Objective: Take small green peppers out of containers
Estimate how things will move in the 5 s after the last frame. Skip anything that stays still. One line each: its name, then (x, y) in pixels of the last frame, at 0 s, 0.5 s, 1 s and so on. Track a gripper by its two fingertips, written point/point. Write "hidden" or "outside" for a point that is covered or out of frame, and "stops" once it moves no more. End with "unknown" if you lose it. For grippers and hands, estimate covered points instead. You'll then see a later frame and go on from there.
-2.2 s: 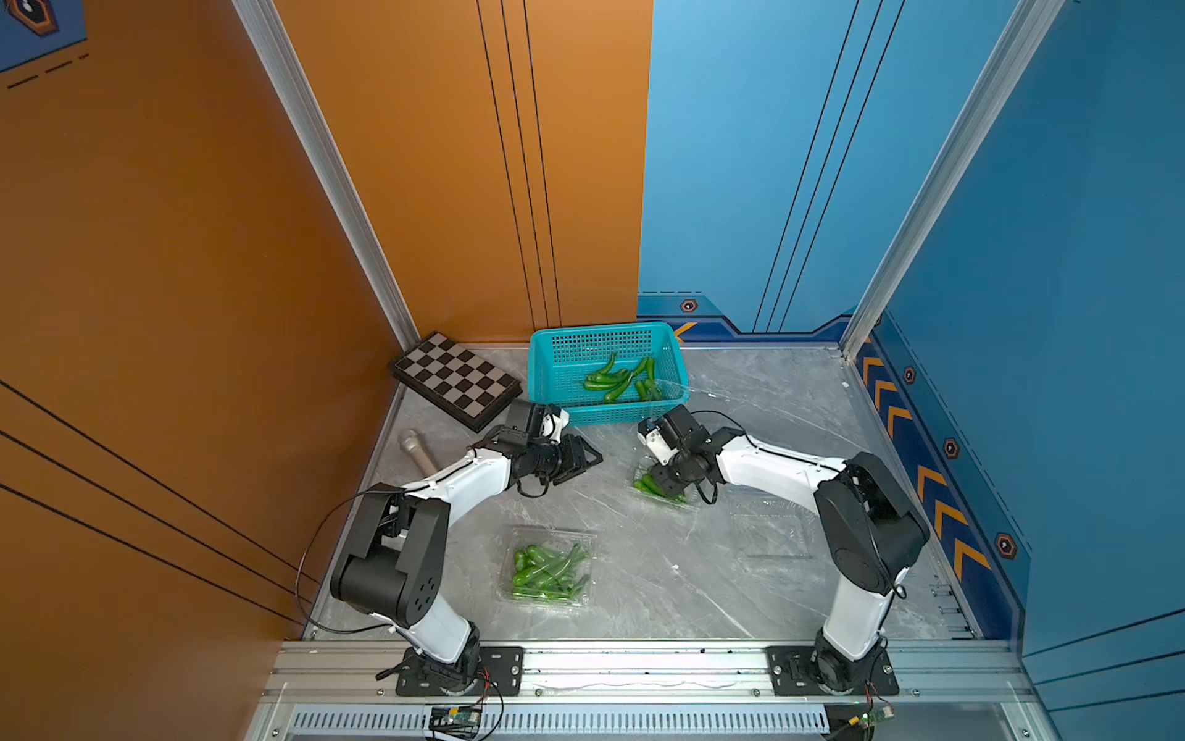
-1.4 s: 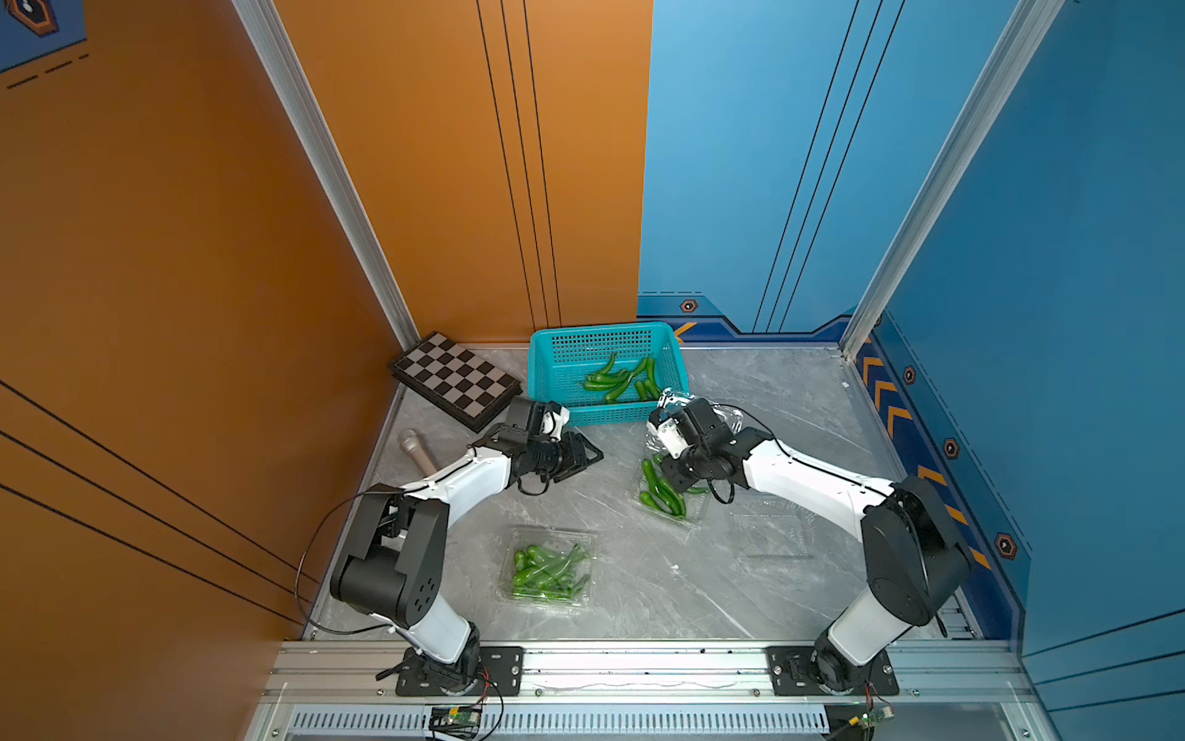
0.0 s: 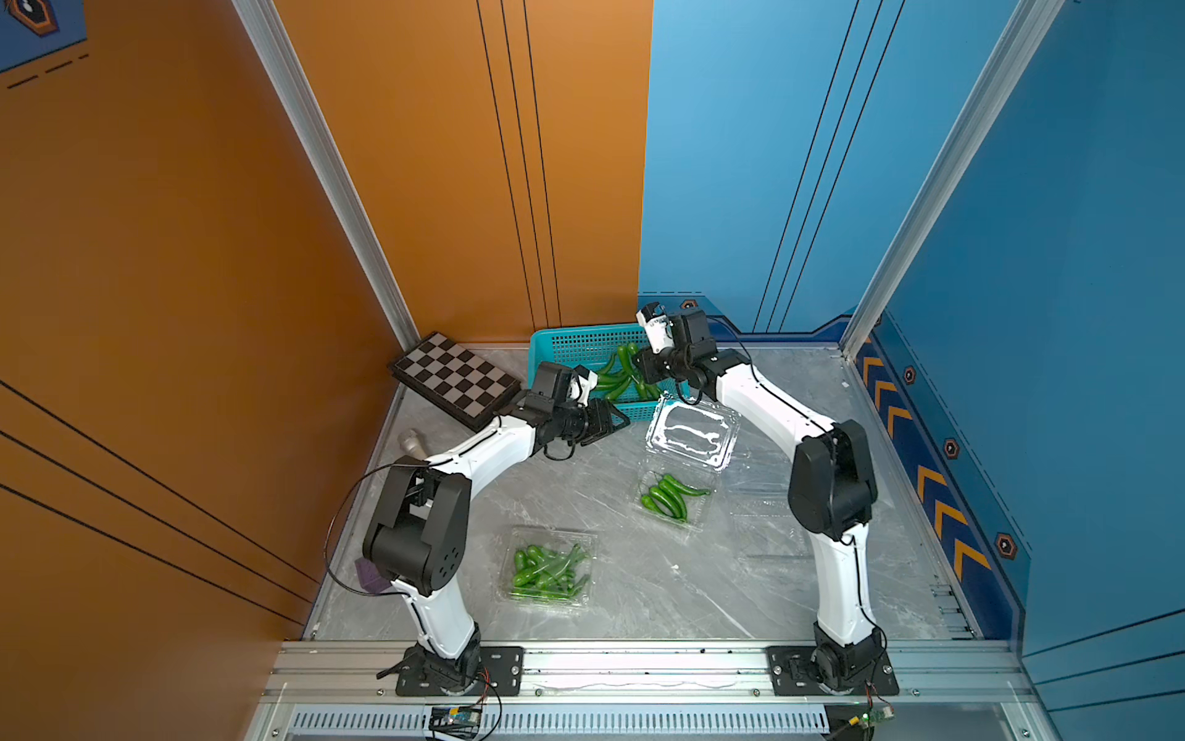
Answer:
small green pepper: (687, 487) (687, 487) (685, 486) (682, 485) (679, 485) (678, 482) (676, 478) (672, 456) (667, 426) (649, 382) (639, 377)
robot's left gripper: (614, 429)/(630, 422) (616, 441)/(631, 435) (623, 454)/(640, 448) (626, 456)/(644, 451) (625, 453)/(642, 448) (624, 453)/(641, 448) stops
robot's right gripper: (633, 359)/(641, 357) (631, 366)/(651, 359) (668, 464)/(686, 455) (671, 503)/(684, 497) (666, 491)/(678, 486) (664, 489)/(675, 485) (665, 483)/(671, 481) (668, 462)/(675, 460) (663, 428)/(669, 425) (642, 363)/(648, 361) (641, 367)/(659, 363)

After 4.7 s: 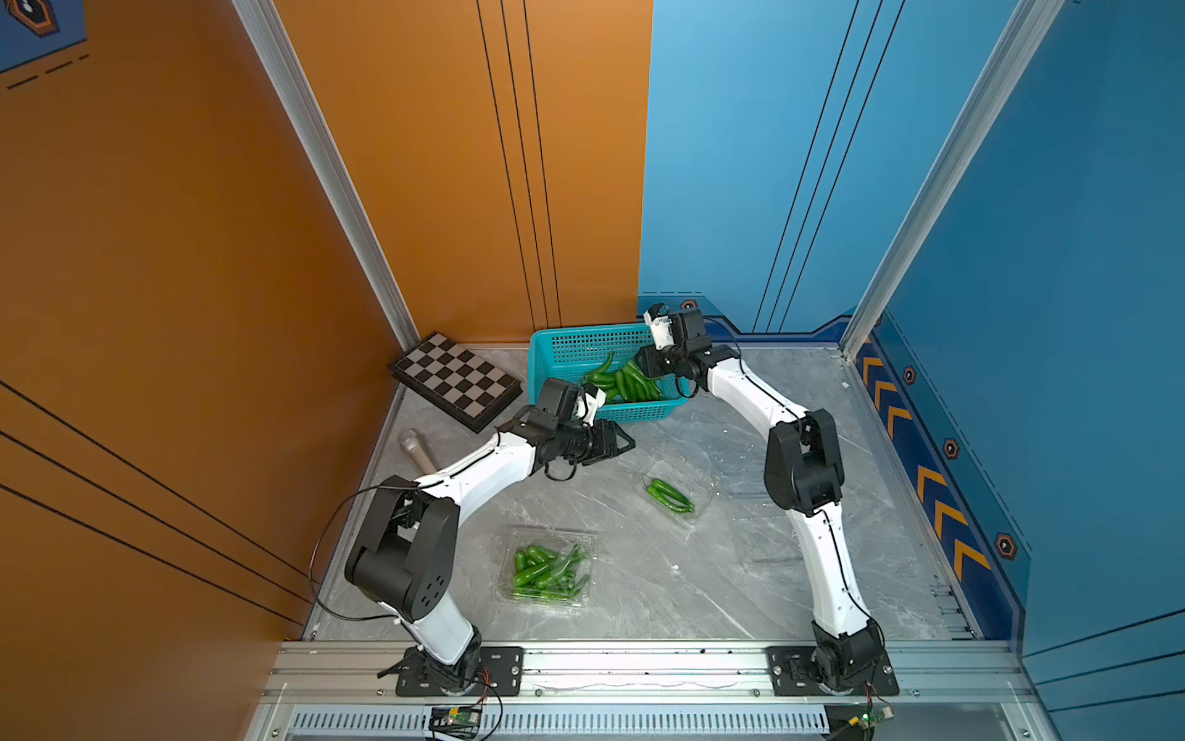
small green pepper: (670, 495) (670, 495) (670, 495) (669, 492) (667, 487) (659, 483) (659, 481) (659, 480) (659, 473) (654, 436) (650, 399)
robot's left gripper: (617, 449)/(634, 444) (614, 450)/(631, 444) (612, 449)/(629, 443) (614, 452)/(632, 447) (614, 453)/(632, 447) (614, 453)/(632, 447) (615, 453)/(633, 448) (618, 455)/(635, 450) (630, 455)/(645, 452) (647, 437)/(664, 434) (609, 390)/(626, 384)
robot's right gripper: (635, 357)/(650, 354) (656, 385)/(675, 378) (671, 490)/(688, 482) (660, 492)/(677, 484) (660, 484)/(675, 477) (659, 478)/(669, 474) (658, 479)/(672, 474) (658, 478)/(664, 476) (667, 468)/(673, 466) (683, 423)/(690, 421) (648, 350)/(654, 349)

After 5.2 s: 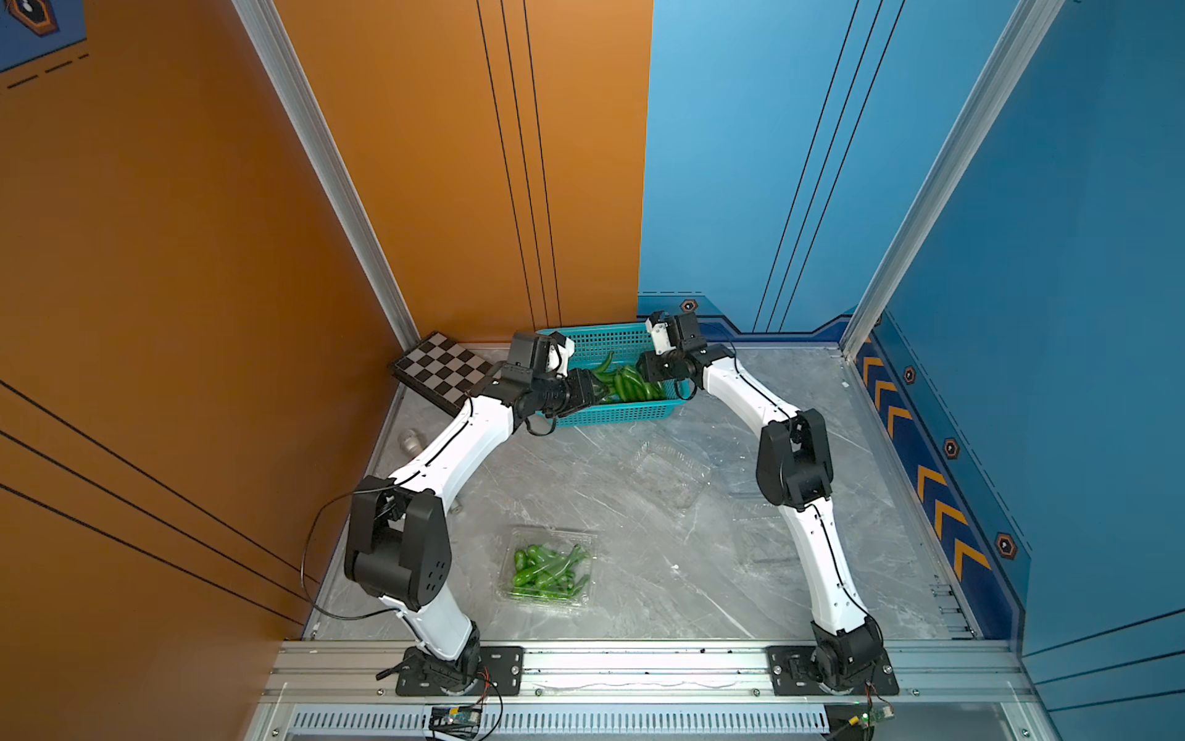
clear plastic clamshell container: (550, 565) (550, 565) (550, 565) (550, 565) (550, 565) (550, 565) (550, 559) (561, 528) (578, 448) (581, 448) (581, 463)
small green pepper: (544, 563) (544, 563) (544, 563) (544, 563) (544, 563) (544, 563) (546, 558) (556, 530) (572, 450) (576, 450) (575, 465)
robot's left gripper: (590, 397)/(608, 390) (534, 446)/(555, 434) (506, 501)/(529, 480) (505, 546)/(531, 522) (494, 563)/(525, 536) (493, 571)/(527, 546) (500, 572)/(532, 549) (517, 533)/(547, 512) (540, 450)/(568, 433) (542, 444)/(571, 427) (533, 469)/(567, 446)
robot's right gripper: (637, 366)/(655, 363) (639, 366)/(661, 362) (622, 477)/(643, 478) (593, 532)/(618, 530) (585, 543)/(612, 541) (575, 552)/(602, 552) (571, 556)/(595, 559) (577, 511)/(596, 517) (592, 438)/(611, 448) (594, 445)/(616, 453) (595, 456)/(619, 463)

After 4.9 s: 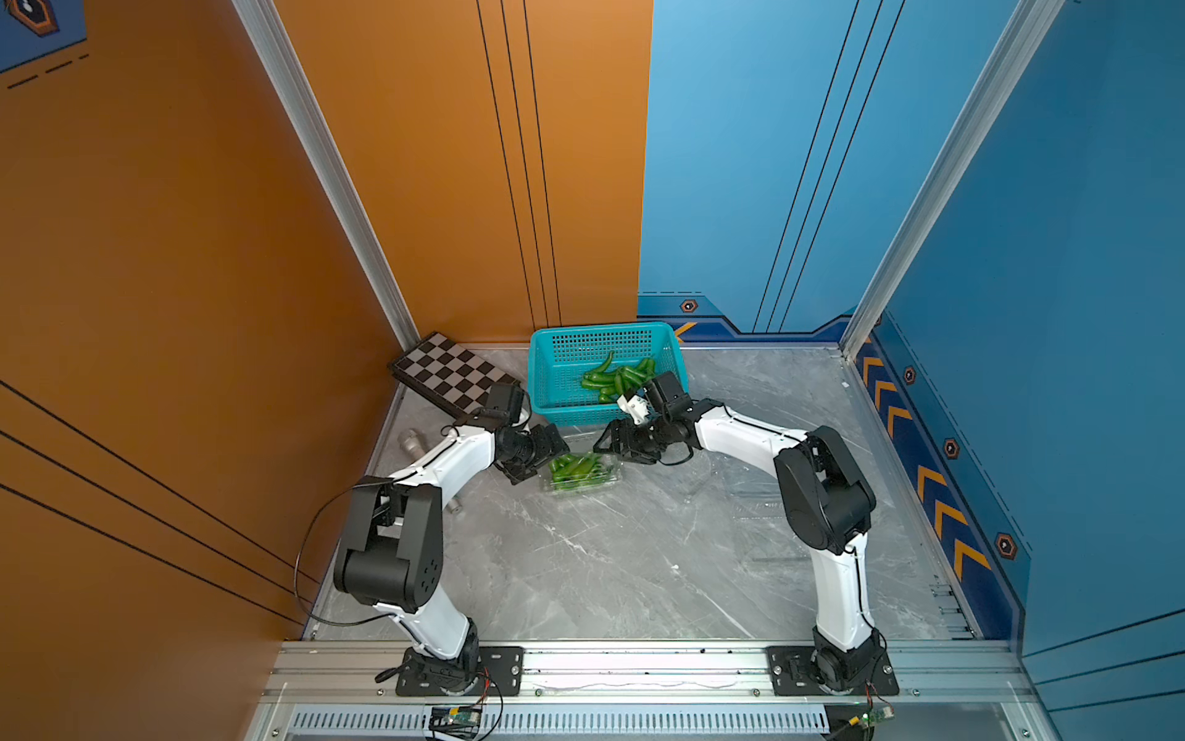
robot's left gripper: (537, 470)/(568, 449) (512, 473)/(545, 446) (505, 515)/(527, 486) (517, 510)/(536, 483) (523, 507)/(541, 481) (517, 512)/(536, 486) (520, 511)/(539, 487) (526, 504)/(544, 480) (535, 499)/(549, 481) stops
robot's right gripper: (594, 450)/(618, 458) (602, 462)/(632, 461) (609, 444)/(640, 443) (599, 431)/(627, 439) (597, 433)/(624, 442) (600, 432)/(627, 442) (599, 433)/(625, 443) (593, 440)/(619, 449) (582, 444)/(608, 452) (600, 445)/(632, 435) (599, 497)/(624, 464)

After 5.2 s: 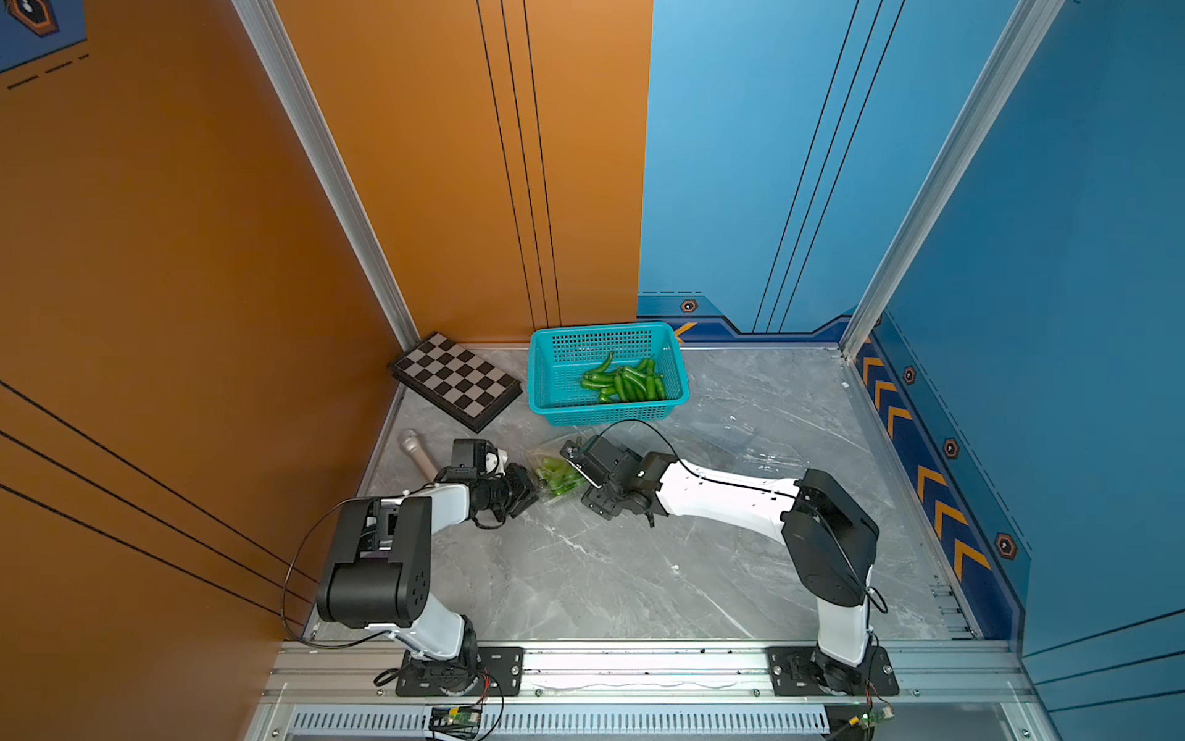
clear plastic clamshell container: (563, 469) (563, 467) (562, 464) (562, 461) (562, 457) (576, 454) (585, 458) stops
small green pepper: (559, 472) (559, 472) (557, 471) (558, 471) (563, 472) (574, 483) (580, 491) stops
robot's right gripper: (597, 494)/(619, 460) (586, 488)/(609, 454) (572, 483)/(596, 451) (587, 455)/(606, 433) (596, 452)/(619, 427) (602, 423)/(632, 405) (606, 445)/(635, 431) (593, 477)/(616, 472) (585, 484)/(600, 485) stops

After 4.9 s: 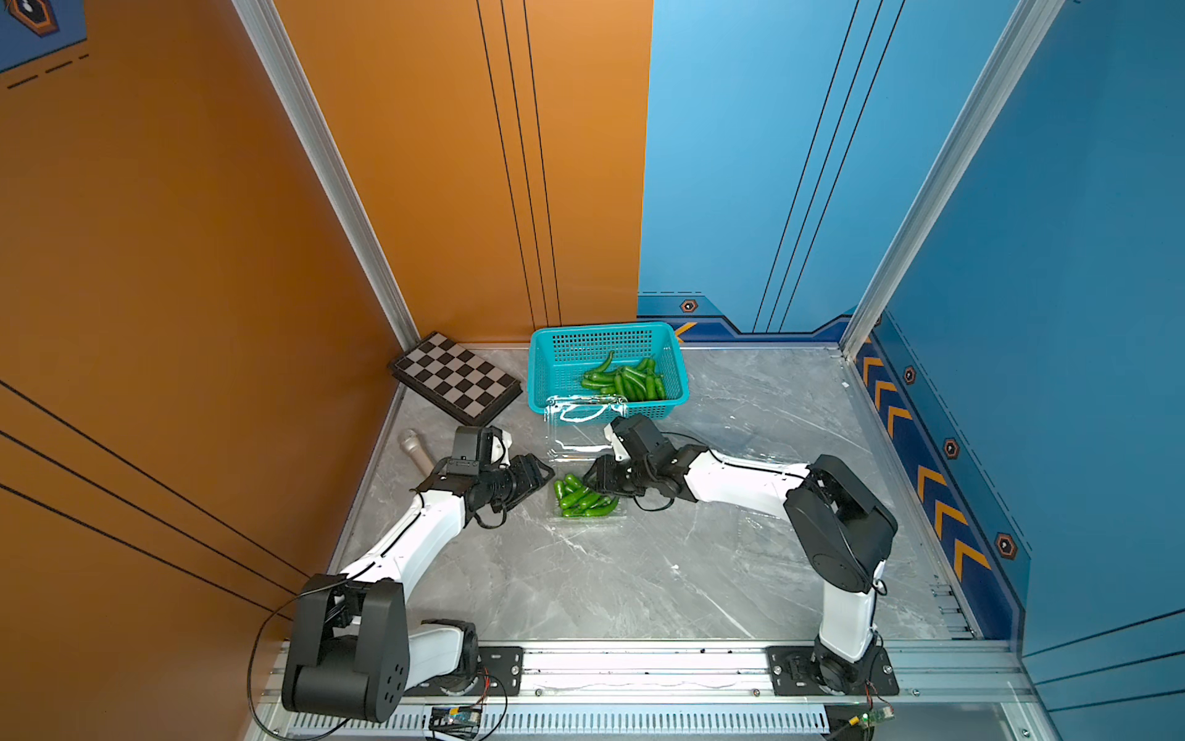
small green pepper: (580, 491) (578, 493) (575, 496) (573, 492) (571, 478) (575, 453) (587, 414) (599, 375) stops
robot's left gripper: (532, 488)/(553, 473) (534, 490)/(554, 475) (535, 489)/(554, 475) (533, 488)/(551, 473) (517, 475)/(535, 459) (509, 472)/(526, 454) (509, 473)/(526, 455) (517, 476)/(534, 459) (539, 477)/(560, 462) (565, 507)/(587, 501) (566, 499)/(591, 503)
robot's right gripper: (583, 481)/(599, 484) (578, 485)/(592, 487) (576, 488)/(581, 489) (579, 473)/(584, 475) (581, 463)/(585, 464) (584, 445)/(587, 448) (593, 381)/(596, 384) (602, 350)/(605, 353) (614, 341)/(625, 352) (644, 368)/(659, 376) (662, 402)/(677, 408)

